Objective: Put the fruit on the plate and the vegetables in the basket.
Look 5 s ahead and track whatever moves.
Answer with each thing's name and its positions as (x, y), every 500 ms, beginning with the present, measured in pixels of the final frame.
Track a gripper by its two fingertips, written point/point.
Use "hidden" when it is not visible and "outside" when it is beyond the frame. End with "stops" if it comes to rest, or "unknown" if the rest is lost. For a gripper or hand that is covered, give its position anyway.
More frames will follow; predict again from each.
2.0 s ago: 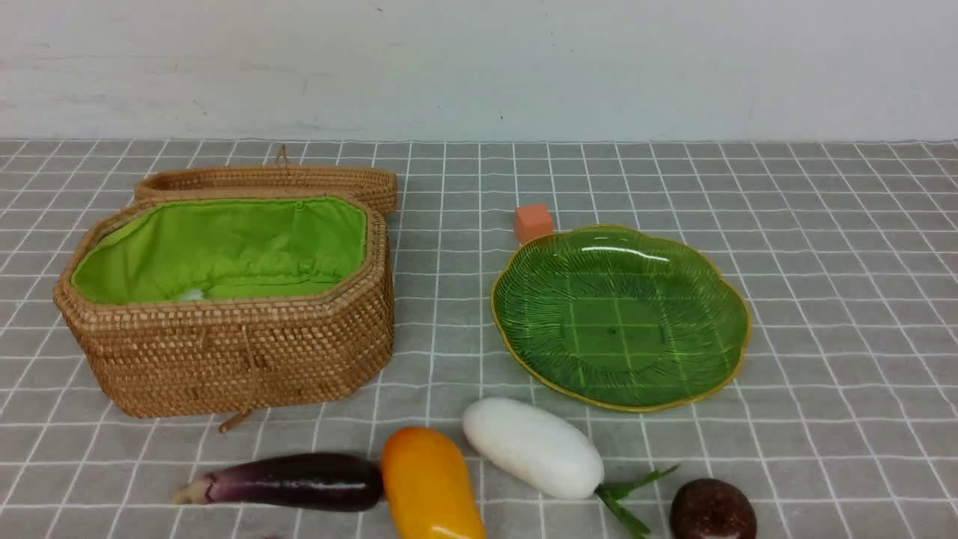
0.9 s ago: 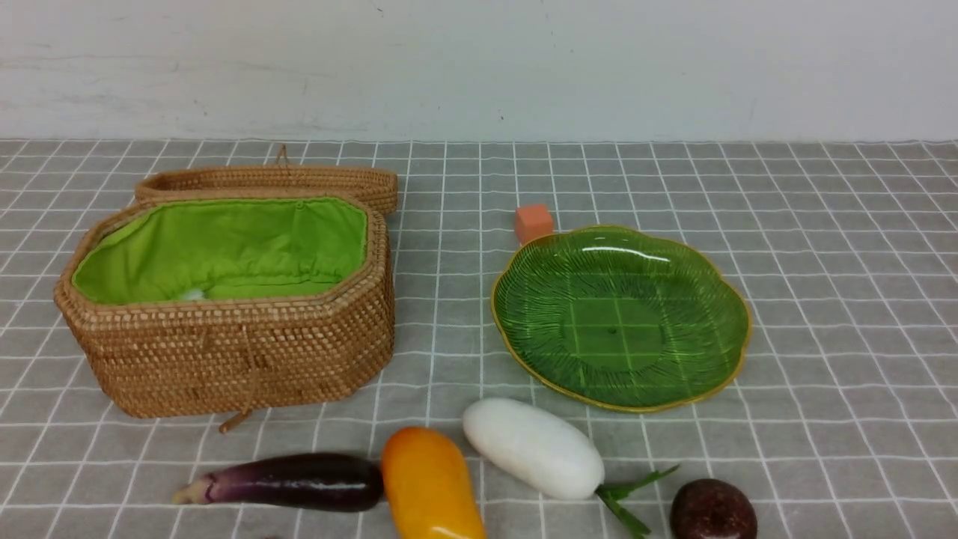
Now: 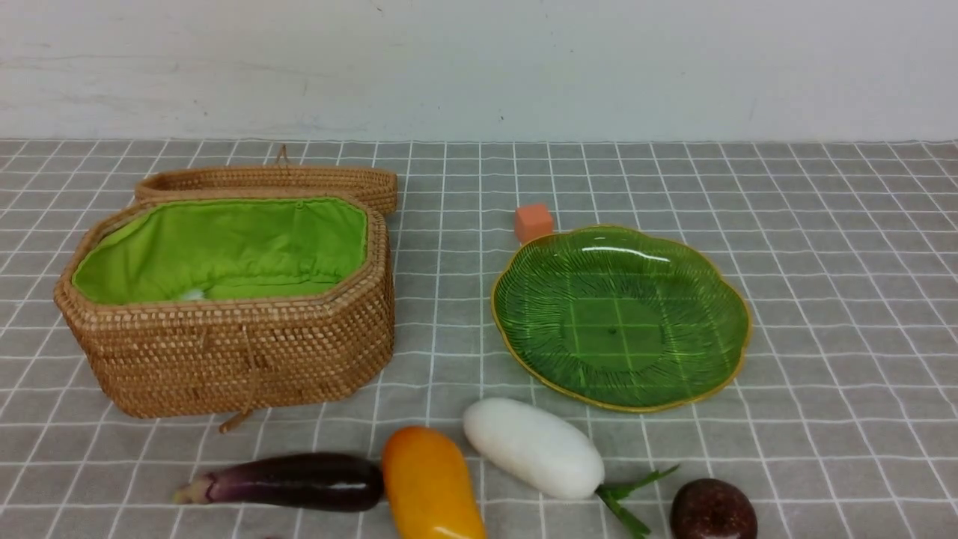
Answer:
purple eggplant: (287, 482) (287, 482) (287, 482) (287, 482) (287, 482) (282, 480) (221, 357) (171, 210) (216, 229) (225, 217) (238, 260)
robot's left gripper: outside (51, 371)/(90, 368) (204, 462)/(235, 485) (244, 438)/(263, 511) (274, 447)/(287, 517) (287, 458)/(295, 496) (223, 395)/(229, 441) (159, 184)/(175, 227) (205, 207)/(223, 244) (212, 198)/(233, 234) (188, 196)/(233, 266)

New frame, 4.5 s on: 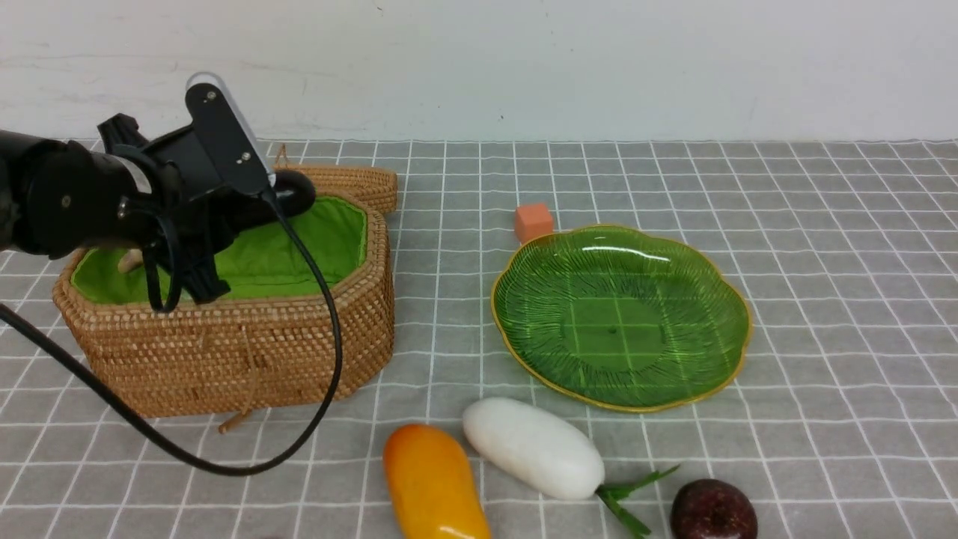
purple eggplant: (225, 217) (238, 260) (251, 302) stops
orange carrot with leaves: hidden hidden hidden hidden hidden hidden hidden hidden hidden (225, 242) (274, 262)
robot's left gripper: (212, 198)/(233, 234) (188, 196)/(233, 266) (215, 363)/(272, 357) outside outside/(304, 520) outside outside outside (203, 442)/(237, 410) (192, 236)/(202, 204) (193, 215)/(235, 152)

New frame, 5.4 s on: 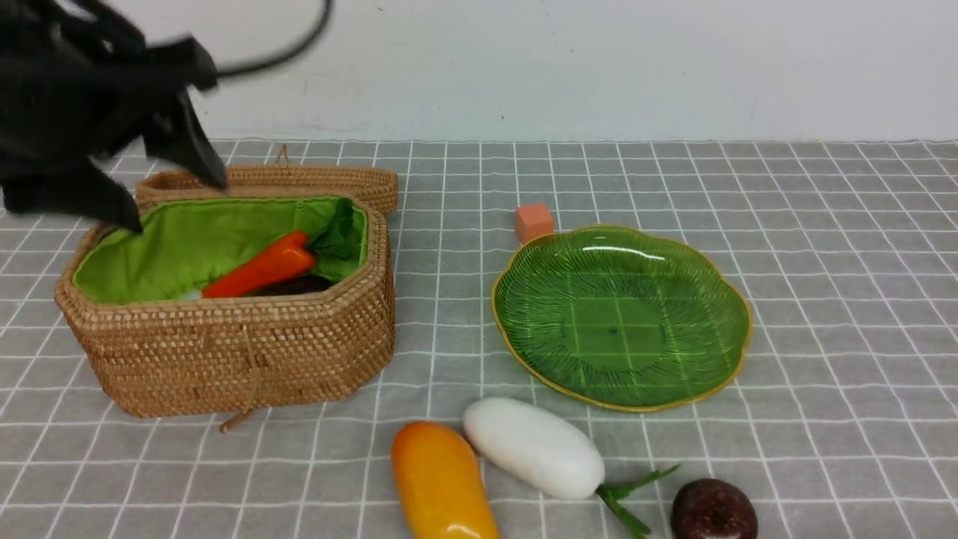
orange-yellow mango: (443, 487) (443, 487) (428, 488) (403, 452) (403, 382) (427, 330) (516, 317) (560, 311) (554, 314) (580, 320) (565, 314)
robot's left gripper: (138, 212)/(218, 180) (359, 463)/(437, 440) (396, 506)/(466, 482) (359, 456)/(433, 441) (362, 364)/(441, 353) (394, 287)/(467, 282) (546, 254)/(606, 249) (546, 289)/(618, 283) (452, 158)/(498, 165) outside outside

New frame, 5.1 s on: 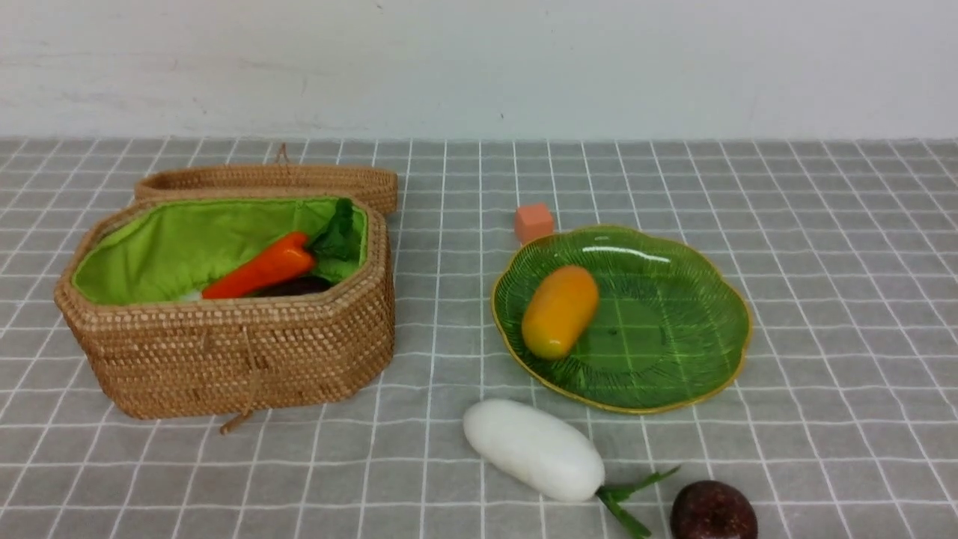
robot's left gripper: outside (9, 467)/(9, 467) (4, 527)/(4, 527) outside outside stops
robot's right gripper: outside outside outside outside outside outside outside outside (763, 392)/(788, 381) (557, 418)/(601, 379) (521, 466)/(566, 419)

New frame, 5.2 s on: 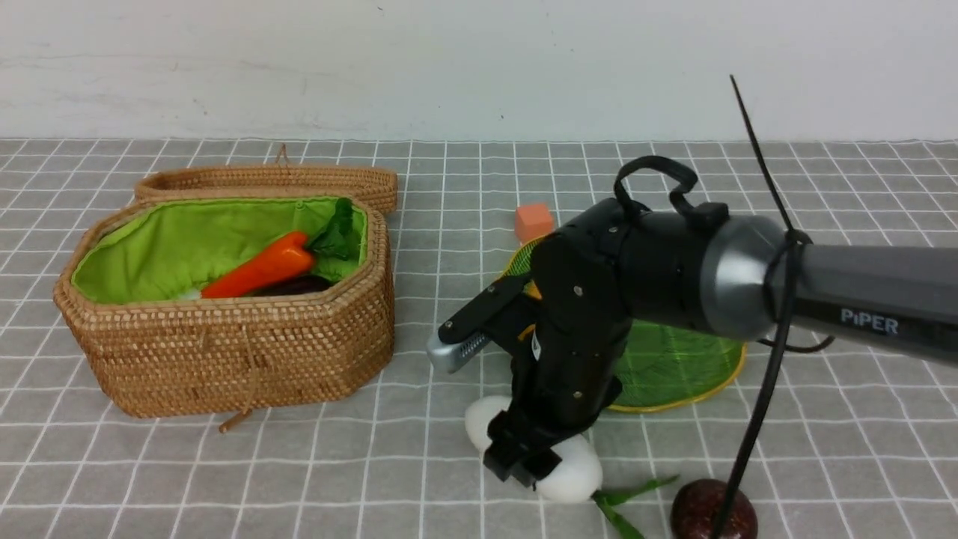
white radish with leaves: (537, 452) (435, 348) (302, 197) (219, 204) (201, 304) hidden hidden hidden hidden hidden hidden
round dark purple fruit: (713, 517) (713, 517) (713, 517) (713, 517) (713, 517) (713, 517) (713, 517) (713, 517) (709, 373) (693, 329) (678, 338)
robot's right gripper: (525, 474)/(565, 429) (415, 383)/(461, 345) (278, 174)/(333, 145) (237, 223)/(290, 188) (357, 199)/(421, 159) (720, 325)/(799, 300) (681, 506)/(766, 523) (674, 526)/(748, 532) (675, 373)/(749, 375) (649, 320)/(712, 329) (671, 333)/(744, 325)

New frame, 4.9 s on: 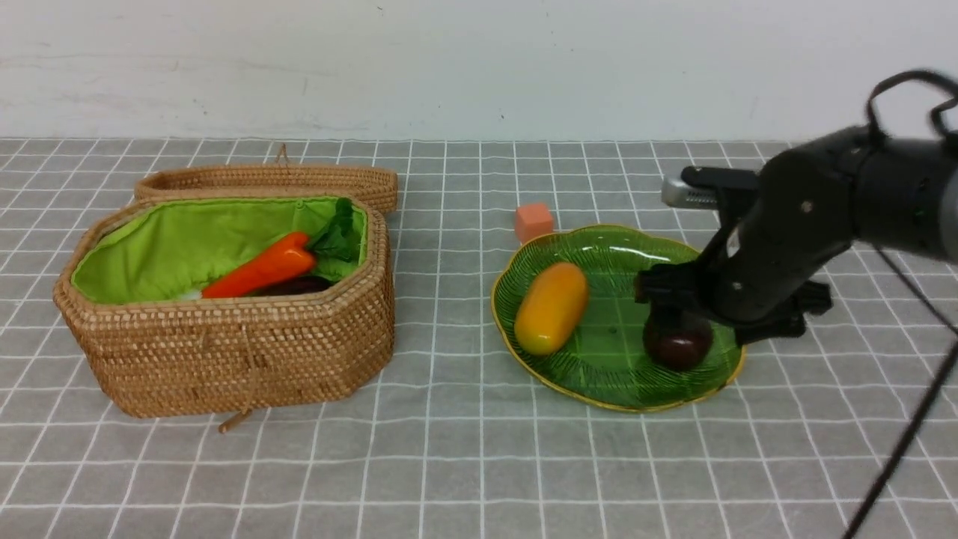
yellow lemon: hidden hidden hidden (623, 421) (613, 358) (602, 350) stops
robot's right gripper: (660, 327)/(735, 330) outside/(692, 501) outside (605, 494)/(652, 442) (590, 302)/(647, 298) (592, 341)/(659, 338) (755, 335)/(757, 335) (915, 474)/(915, 474) outside outside outside

